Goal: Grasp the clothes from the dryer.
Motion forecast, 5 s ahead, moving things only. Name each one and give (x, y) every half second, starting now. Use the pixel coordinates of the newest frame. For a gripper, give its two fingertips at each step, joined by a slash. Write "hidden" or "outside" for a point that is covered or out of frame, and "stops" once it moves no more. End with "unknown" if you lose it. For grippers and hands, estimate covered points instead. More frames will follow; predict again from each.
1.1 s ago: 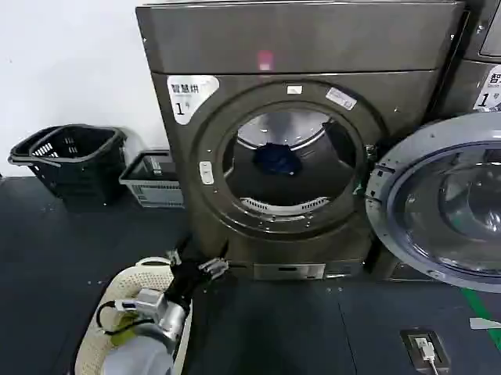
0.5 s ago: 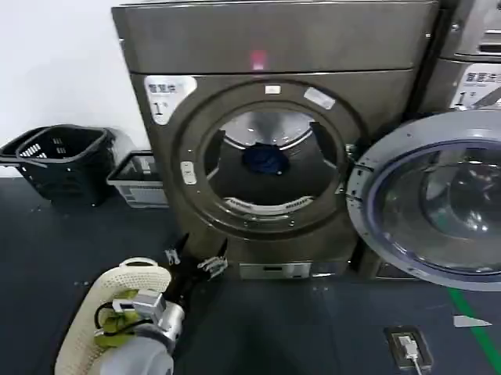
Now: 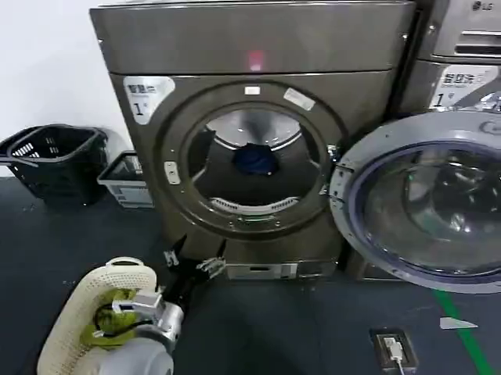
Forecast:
dark blue garment: (255, 159) (243, 160) (235, 159) (226, 160) (223, 163) (224, 169) (223, 177) (223, 185) (224, 194) (227, 207) hidden
black two-finger gripper: (186, 234)/(225, 239) (184, 234)/(223, 240) (184, 233)/(222, 239) (185, 233)/(222, 239) (181, 230)/(218, 235) (174, 230)/(213, 234) stops

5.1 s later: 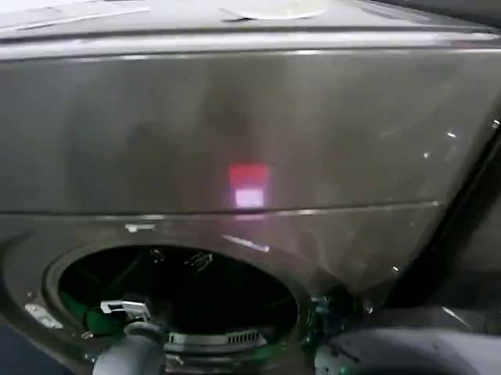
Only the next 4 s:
black two-finger gripper: (171, 230)/(210, 236) (179, 219)/(216, 226) (191, 204)/(223, 210) (199, 204)/(228, 208) (205, 211)/(230, 214) (210, 217)/(231, 221) (218, 219)/(225, 221) (216, 211)/(221, 213) (214, 208)/(219, 210)

